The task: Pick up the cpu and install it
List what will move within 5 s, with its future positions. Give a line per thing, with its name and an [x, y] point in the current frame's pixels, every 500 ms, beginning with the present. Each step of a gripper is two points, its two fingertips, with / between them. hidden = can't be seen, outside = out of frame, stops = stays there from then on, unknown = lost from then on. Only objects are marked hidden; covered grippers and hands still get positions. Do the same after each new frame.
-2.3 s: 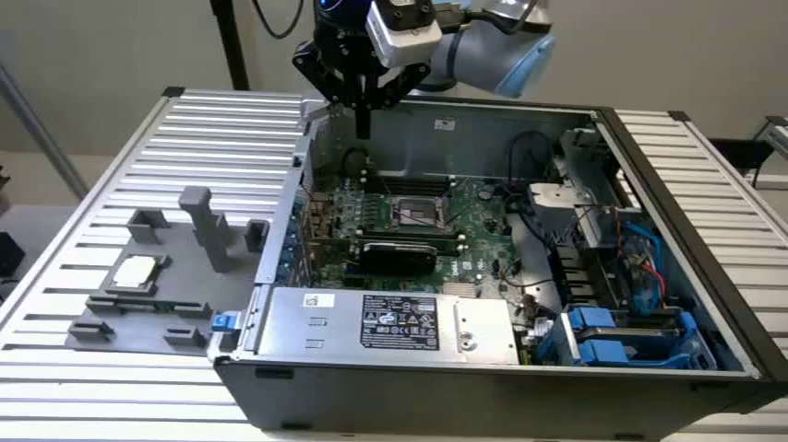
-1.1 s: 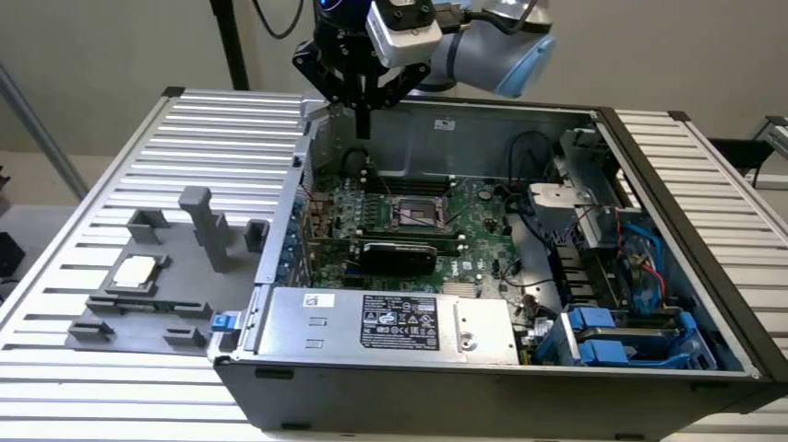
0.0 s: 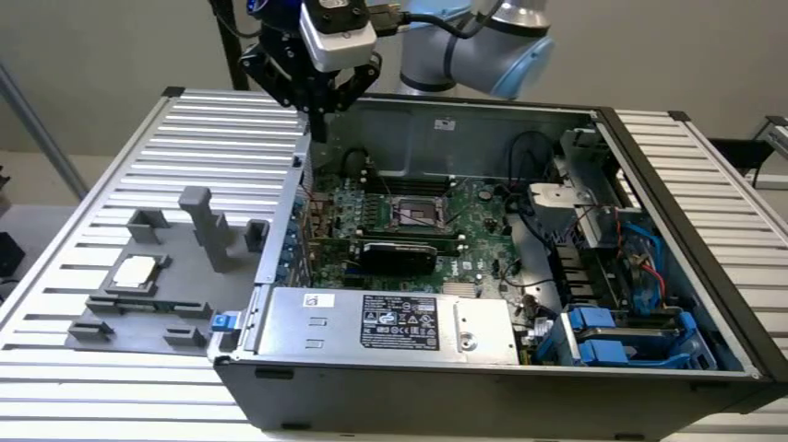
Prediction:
gripper: [325, 137]/[325, 137] [303, 139]/[303, 139] [281, 141]/[280, 141] [258, 142]/[258, 142] [236, 143]/[235, 143] [214, 144]/[213, 144] [192, 146]/[191, 146] [170, 148]/[169, 148] [149, 149]/[148, 149] [127, 151]/[127, 151] [106, 152]/[105, 152]

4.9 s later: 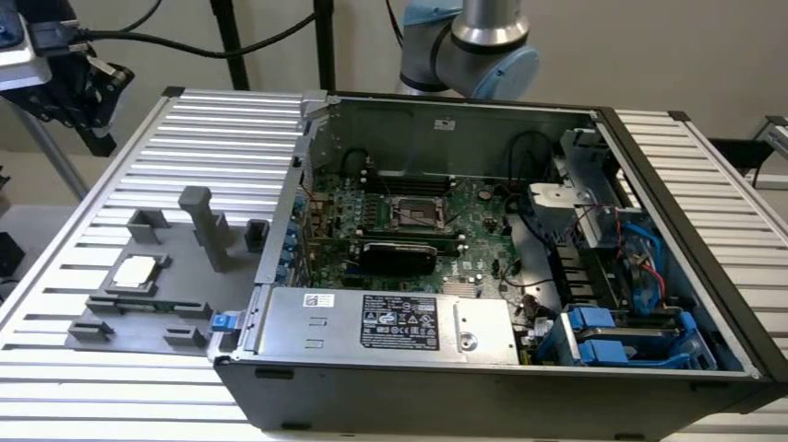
gripper: [110, 152]/[110, 152] [89, 153]/[88, 153] [73, 153]/[73, 153] [73, 153]/[73, 153] [73, 153]/[73, 153] [76, 153]/[70, 153] [85, 153]/[61, 152] [93, 153]/[52, 151] [104, 157]/[47, 153] [110, 164]/[48, 160] [112, 173]/[51, 169]

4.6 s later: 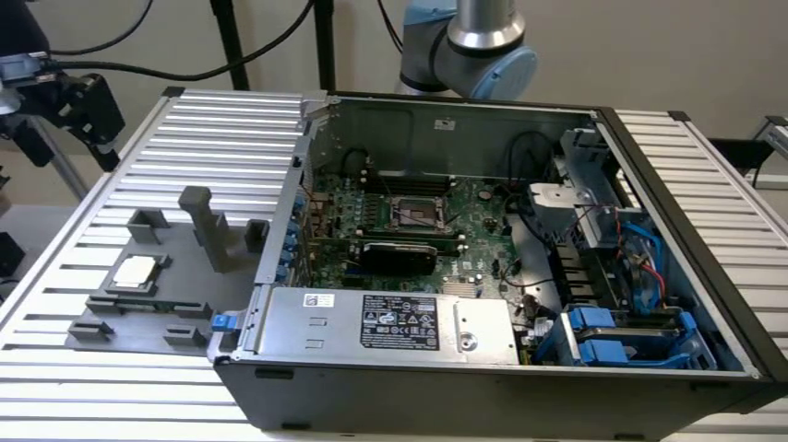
gripper: [110, 166]/[48, 162] [113, 175]/[52, 170] [115, 183]/[55, 179] [118, 191]/[58, 186] [123, 197]/[64, 193] [128, 203]/[70, 199] [133, 209]/[75, 205] [136, 214]/[80, 210] [140, 220]/[84, 216] [143, 225]/[88, 221] [146, 230]/[92, 226]

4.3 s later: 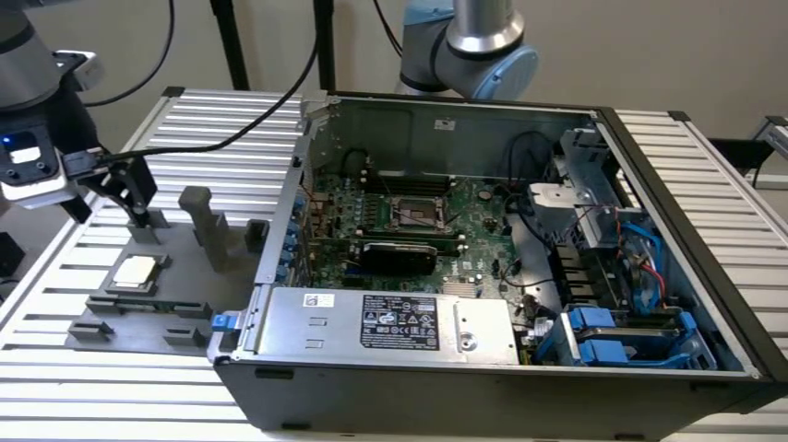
gripper: [142, 223]/[86, 219] [145, 228]/[90, 224] [147, 233]/[94, 230] [150, 238]/[97, 234] [151, 243]/[99, 240] [152, 248]/[100, 244] [152, 253]/[101, 249] [152, 257]/[101, 253] [153, 262]/[103, 258] [155, 266]/[106, 263] [157, 270]/[108, 266]

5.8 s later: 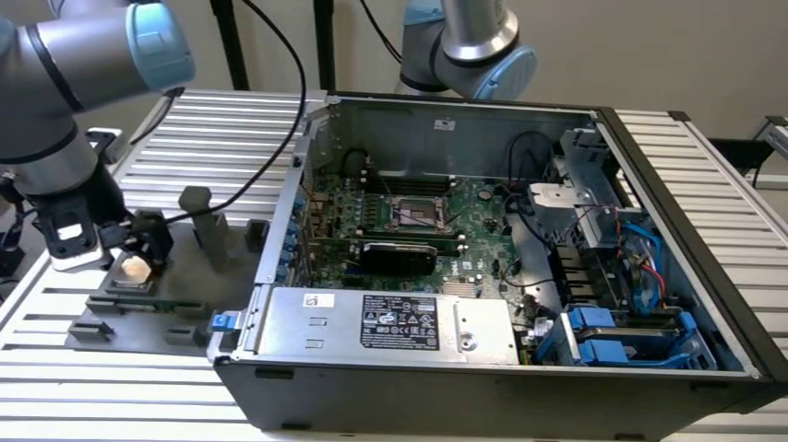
silver square CPU: [134, 270] [134, 270] [134, 270] [134, 270] [134, 270] [134, 270] [134, 270] [134, 270] [132, 267] [127, 259] [120, 249]
gripper: [159, 271]/[110, 268] [160, 273]/[111, 269] [159, 274]/[111, 270] [159, 274]/[112, 271] [158, 275]/[115, 272] [158, 274]/[115, 271] [156, 275]/[118, 272] [154, 275]/[120, 272] [154, 274]/[121, 272] [149, 267]/[115, 265] [142, 257]/[107, 254]

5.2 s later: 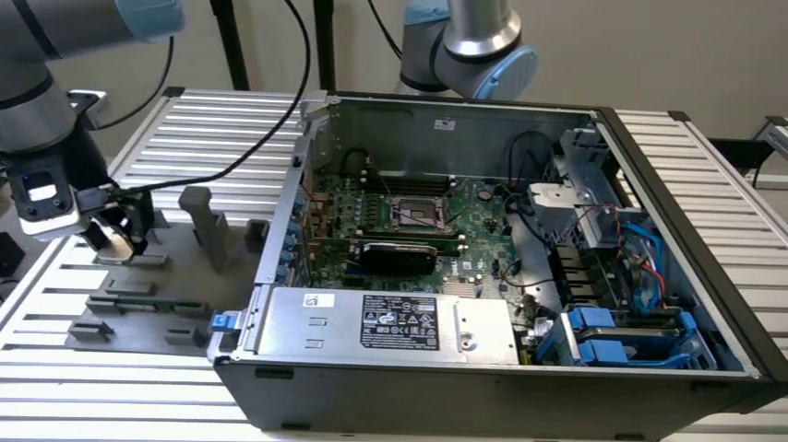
silver square CPU: [117, 244] [111, 233] [106, 222] [106, 209] [114, 195] [128, 181] [143, 171] [163, 165] [182, 158] [204, 155] [224, 152]
gripper: [140, 252]/[104, 250] [133, 240]/[97, 238] [129, 228]/[91, 225] [131, 215]/[91, 212] [140, 201]/[99, 198] [153, 186]/[111, 183] [169, 173]/[126, 170] [188, 164]/[144, 161] [209, 159]/[165, 156] [232, 158]/[188, 155] [255, 157]/[211, 154]

